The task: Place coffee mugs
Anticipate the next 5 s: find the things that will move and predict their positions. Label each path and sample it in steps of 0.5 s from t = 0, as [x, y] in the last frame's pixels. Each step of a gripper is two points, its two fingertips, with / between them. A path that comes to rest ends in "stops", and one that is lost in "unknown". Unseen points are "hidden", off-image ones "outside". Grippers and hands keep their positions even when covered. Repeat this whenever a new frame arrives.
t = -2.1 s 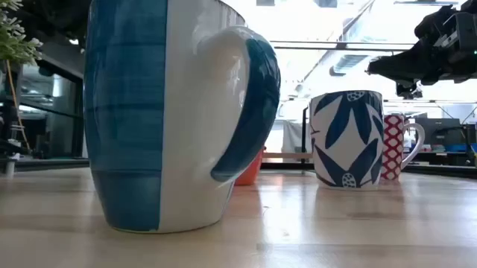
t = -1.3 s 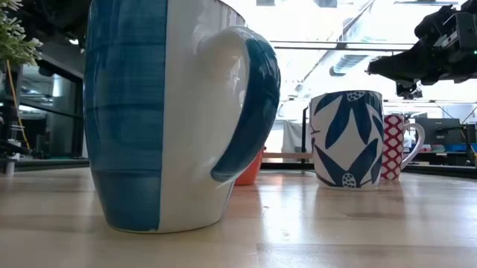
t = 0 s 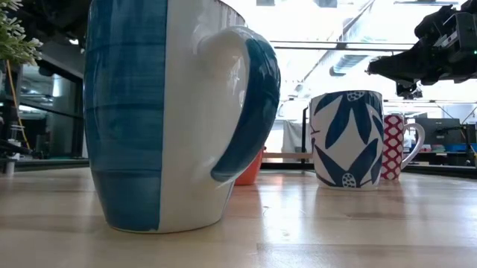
robot's right gripper: [369, 68]/[369, 68] [369, 68]/[369, 68] [369, 68]/[369, 68] [370, 68]/[369, 68] [369, 68]/[369, 68] [370, 68]/[370, 68] [371, 68]/[371, 68] [371, 56]/[371, 56] [373, 18]/[373, 18] [369, 5]/[369, 5] [364, 30]/[364, 30]

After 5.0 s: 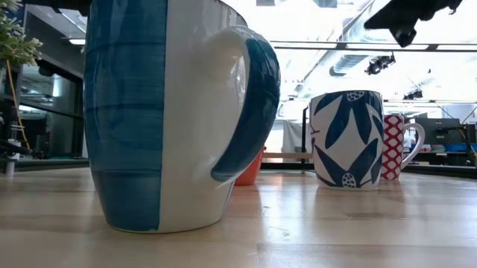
red and white patterned mug: [389, 147] [389, 147] [389, 147] [389, 147] [389, 147] [385, 137] [375, 112] [340, 31] hidden hidden [278, 124]
robot's left gripper: outside [153, 0]/outside [158, 13]/[157, 6] [154, 26]/[154, 21] stops
robot's right gripper: [364, 30]/[364, 30] [358, 63]/[358, 66] [362, 70]/[361, 76] [377, 102]/[376, 105] [377, 122]/[376, 123] [371, 141]/[370, 141] [360, 137]/[360, 137] [321, 25]/[321, 25] [258, 50]/[258, 50] [240, 104]/[240, 104] [266, 124]/[266, 124]

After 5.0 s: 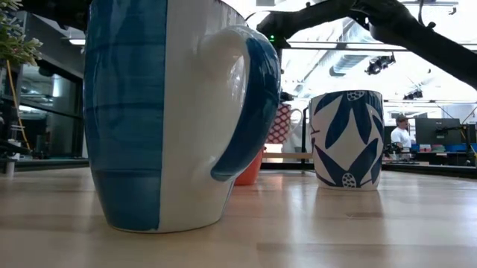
robot's right gripper: [266, 124]/[266, 124] [268, 126]/[268, 126] [268, 126]/[268, 126] [269, 128]/[269, 128] [267, 132]/[269, 132] [263, 122]/[268, 123] [265, 111]/[270, 113] [253, 108]/[257, 110] [248, 108]/[252, 110] [244, 111]/[248, 112] [248, 115]/[248, 115]

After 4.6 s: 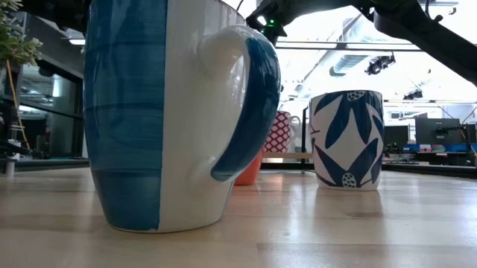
red and white patterned mug: [277, 132] [278, 132] [280, 132] [282, 132] [285, 132] [288, 133] stops
robot's left gripper: [153, 31]/[152, 26] [152, 31]/[152, 25] [152, 30]/[151, 24] [152, 30]/[151, 24] [151, 28]/[150, 22] [151, 28]/[150, 22] [151, 28]/[150, 22] [151, 29]/[150, 23] [154, 35]/[153, 30] [164, 11]/[163, 6] [167, 28]/[166, 24]
robot's right gripper: [245, 111]/[248, 112] [248, 115]/[248, 115] [255, 118]/[255, 118] [263, 119]/[263, 119] [269, 120]/[269, 120] [275, 120]/[275, 120] [274, 121]/[274, 121] [261, 89]/[261, 89] [266, 30]/[266, 30] [316, 41]/[316, 41] [339, 75]/[339, 76]

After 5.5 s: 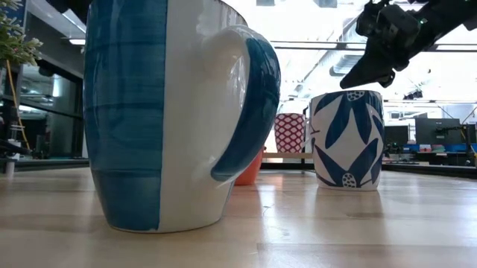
robot's left gripper: [162, 74]/[162, 70] [144, 90]/[144, 86] [138, 110]/[137, 108] [154, 94]/[153, 92] [143, 102]/[143, 96] [138, 110]/[136, 106] [133, 124]/[130, 121] [132, 150]/[131, 149] [148, 120]/[148, 120] [202, 72]/[202, 72] [198, 109]/[198, 109]
robot's right gripper: [342, 86]/[342, 86] [352, 95]/[351, 100] [356, 99]/[355, 103] [359, 103]/[358, 106] [364, 106]/[362, 109] [367, 109]/[365, 112] [367, 109]/[365, 112] [367, 109]/[365, 112] [367, 109]/[365, 112] [364, 106]/[363, 110] [361, 103]/[360, 108]

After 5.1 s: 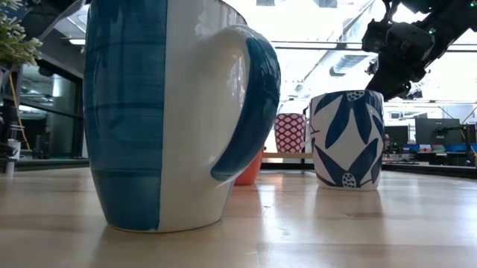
robot's left gripper: [194, 114]/[194, 114] [187, 128]/[187, 128] [188, 129]/[188, 129] [187, 129]/[188, 129] [187, 129]/[187, 129] [184, 127]/[186, 128] [187, 109]/[189, 109] [222, 94]/[224, 93] [216, 114]/[218, 114] [206, 116]/[207, 117] [203, 116]/[204, 116]

